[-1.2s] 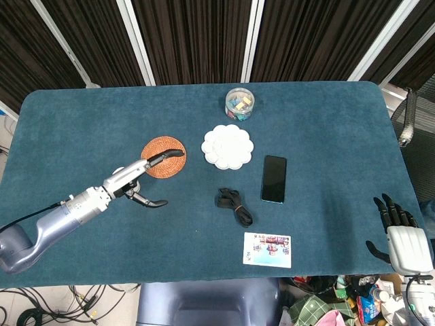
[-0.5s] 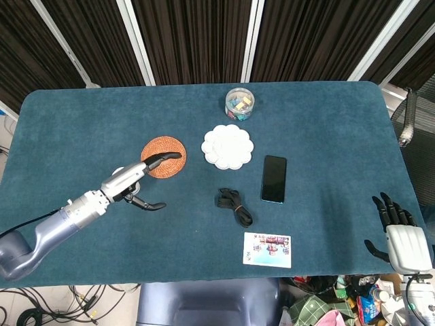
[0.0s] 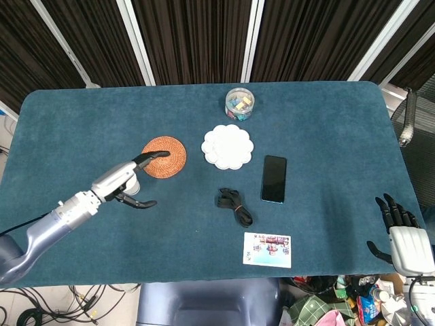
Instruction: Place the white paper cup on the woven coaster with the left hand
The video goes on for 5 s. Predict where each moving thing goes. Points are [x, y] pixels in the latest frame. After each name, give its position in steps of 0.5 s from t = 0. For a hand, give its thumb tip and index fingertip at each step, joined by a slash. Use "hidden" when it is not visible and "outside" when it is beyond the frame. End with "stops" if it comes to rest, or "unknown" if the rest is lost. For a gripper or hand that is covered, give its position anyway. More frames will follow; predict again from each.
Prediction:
white paper cup: [125, 181] [125, 181] [125, 181] [125, 181] [125, 181] [125, 181] [123, 176] [124, 161] [128, 142] [143, 147] [154, 148]
left robot hand: [156, 202]/[170, 153] [110, 202]/[112, 152] [88, 201]/[81, 156] [98, 198]/[90, 159] [119, 195]/[114, 158] [130, 193]/[128, 162] [129, 186]/[131, 161] [130, 170]/[132, 147] [135, 150]/[135, 128] [150, 154]/[149, 132] [161, 156]/[159, 132]

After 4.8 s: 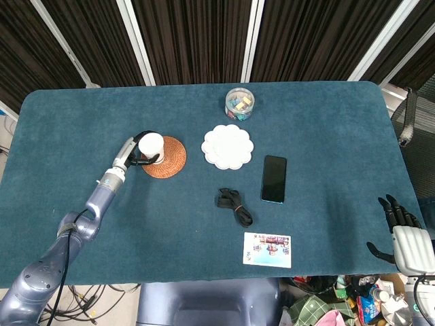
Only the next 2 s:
left robot hand: [159, 155]/[157, 133] [163, 157]/[161, 130] [159, 170]/[153, 130] [129, 173]/[126, 128] [92, 188]/[88, 139]

